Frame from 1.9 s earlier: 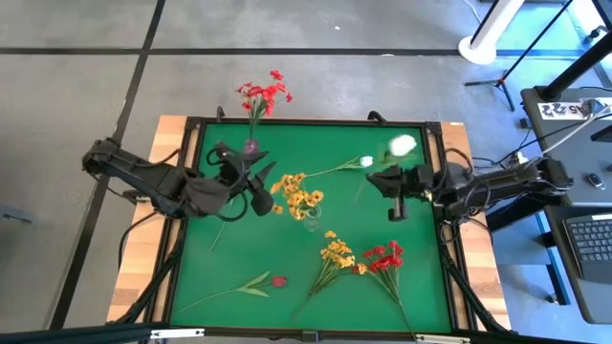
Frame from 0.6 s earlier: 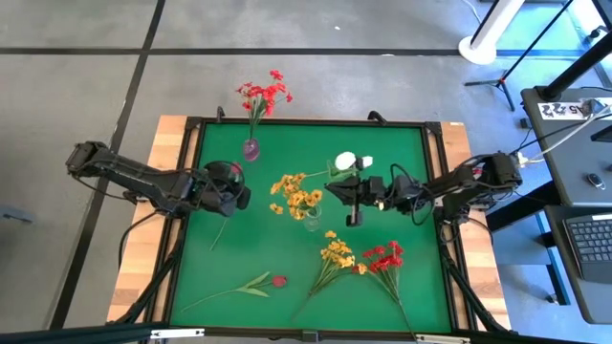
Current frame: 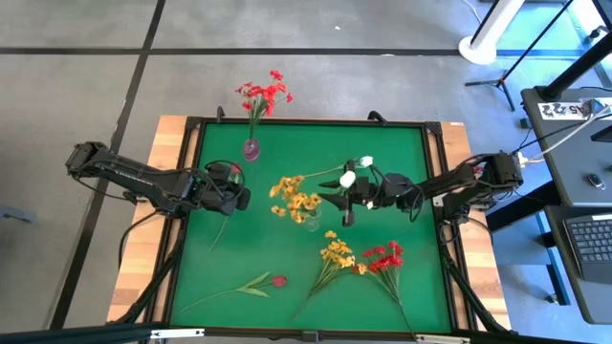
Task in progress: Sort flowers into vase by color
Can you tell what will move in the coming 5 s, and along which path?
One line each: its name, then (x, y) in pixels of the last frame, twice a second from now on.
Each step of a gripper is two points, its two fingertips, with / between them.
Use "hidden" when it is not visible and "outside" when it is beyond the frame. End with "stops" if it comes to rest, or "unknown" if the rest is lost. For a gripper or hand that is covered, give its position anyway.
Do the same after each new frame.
dark pink tulip: (228, 199) (228, 199) (228, 199) (229, 198) (233, 199) (238, 189) (243, 154) (251, 121) (255, 114) (245, 108) (248, 106)
robot's left gripper: (236, 184)/(242, 186) (236, 184)/(242, 187) (232, 194)/(238, 196) (226, 195)/(233, 198) (231, 201)/(238, 203) (230, 195)/(230, 195) (246, 149)/(246, 149) (258, 126)/(258, 126) (260, 118)/(260, 118) (242, 106)/(242, 106) (248, 106)/(248, 106)
robot's right gripper: (318, 194)/(319, 185) (330, 199)/(330, 181) (348, 197)/(350, 177) (365, 192)/(369, 173) (367, 193)/(371, 174) (368, 192)/(372, 174) (374, 187)/(378, 168) stops

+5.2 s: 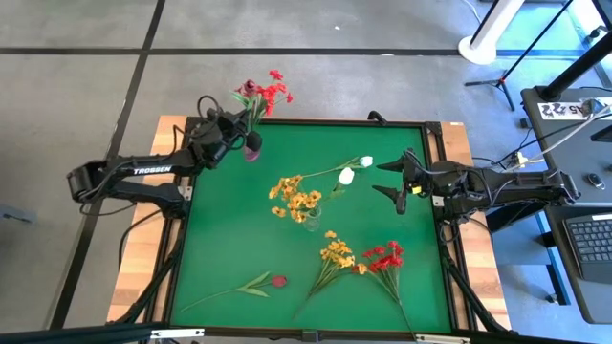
dark pink tulip: (249, 106) (251, 116) (244, 129) (230, 140) (225, 145) (222, 149) stops
dark pink tulip: (247, 289) (247, 289) (247, 289) (247, 289) (247, 289) (247, 289) (247, 289) (247, 289) (247, 289) (247, 289) (251, 265)
robot's left gripper: (251, 109)/(251, 109) (250, 117)/(255, 121) (234, 122)/(248, 130) (231, 122)/(245, 130) (232, 110)/(247, 118) (245, 119)/(257, 132) (254, 179)/(261, 194) (245, 254)/(248, 268) (239, 285)/(242, 298) (237, 282)/(239, 292) (243, 266)/(243, 266)

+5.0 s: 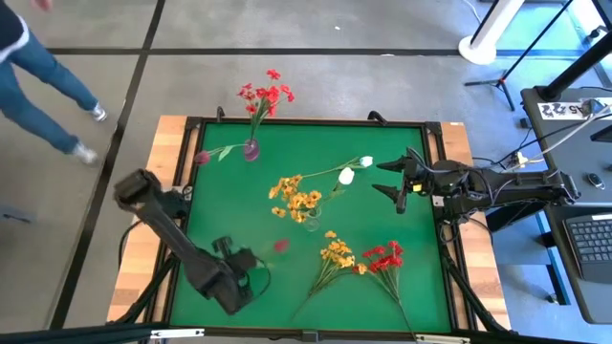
dark pink tulip: (251, 265) (240, 202) (232, 172) (224, 143) (218, 123) (215, 112) (226, 134) (242, 171) (283, 206) (269, 178) (210, 119)
robot's left gripper: (243, 266)/(243, 266) (246, 205)/(246, 205) (244, 171)/(244, 171) (225, 138)/(225, 138) (216, 128)/(216, 128) (214, 119)/(214, 119) (228, 138)/(228, 138) (235, 170)/(235, 170) (279, 201)/(279, 201) (279, 180)/(279, 180) (230, 123)/(230, 123)

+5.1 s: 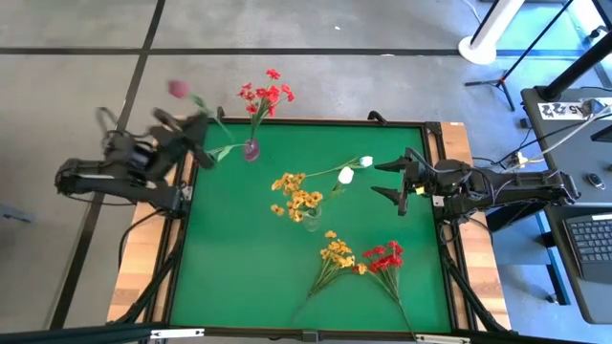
dark pink tulip: (218, 152) (219, 153) (227, 154) (224, 150) (219, 151) (221, 155) (227, 157) (232, 154) (234, 153) (221, 151) (219, 151)
dark pink tulip: (197, 107) (200, 111) (207, 109) (225, 99) (203, 98) (201, 109) (209, 118) (205, 111) (213, 100) (224, 91) (234, 99)
robot's left gripper: (210, 110)/(210, 110) (196, 119)/(196, 119) (212, 119)/(212, 119) (231, 106)/(231, 106) (192, 91)/(192, 91) (202, 125)/(202, 125) (220, 129)/(220, 129) (215, 119)/(215, 119) (224, 104)/(224, 104) (226, 92)/(226, 92) (239, 108)/(239, 108)

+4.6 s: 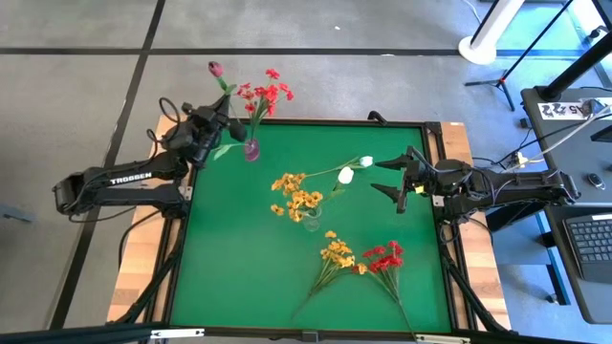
dark pink tulip: (226, 90) (236, 101) (235, 100) (244, 103) (247, 113) (235, 130) (229, 141) (227, 155) (221, 150) stops
robot's left gripper: (229, 94)/(229, 94) (240, 110)/(240, 110) (240, 108)/(240, 108) (246, 108)/(246, 108) (248, 114)/(253, 117) (233, 114)/(247, 121) (232, 109)/(246, 118) (230, 99)/(245, 109) (238, 135)/(246, 145) (256, 172)/(259, 179) (261, 179)/(264, 184)
robot's right gripper: (372, 184)/(376, 165) (372, 184)/(376, 165) (372, 183)/(376, 164) (372, 183)/(376, 164) (372, 183)/(376, 165) (372, 183)/(376, 164) (372, 184)/(376, 165) (373, 187)/(378, 169) (381, 209)/(383, 194) (393, 249)/(399, 235) (394, 282)/(403, 269)

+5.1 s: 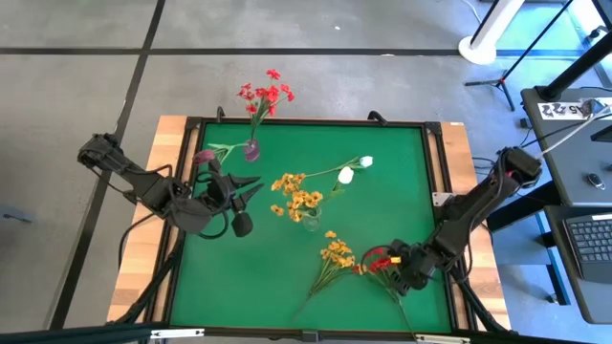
white tulip: (336, 189) (336, 189) (336, 189) (336, 189) (336, 189) (332, 187) stops
red flower bunch: (387, 271) (385, 270) (388, 248) (399, 194) (406, 141) (369, 132) (355, 125) (346, 122) (338, 123) (319, 118) (300, 105)
robot's left gripper: (261, 179)/(264, 184) (262, 181)/(264, 185) (262, 181)/(264, 185) (262, 175)/(265, 179) (287, 157)/(288, 162) (306, 139)/(308, 153) (309, 129)/(312, 145) (308, 123)/(311, 139) (309, 126)/(312, 143) (312, 142)/(311, 158) (311, 139)/(311, 144)
robot's right gripper: (392, 284)/(401, 272) (388, 284)/(395, 275) (391, 266)/(391, 266) (400, 199)/(400, 198) (399, 151)/(399, 150) (343, 145)/(343, 145) (334, 135)/(334, 135) (339, 125)/(339, 124) (323, 131)/(324, 130) (319, 134)/(319, 134) (319, 135)/(319, 135)

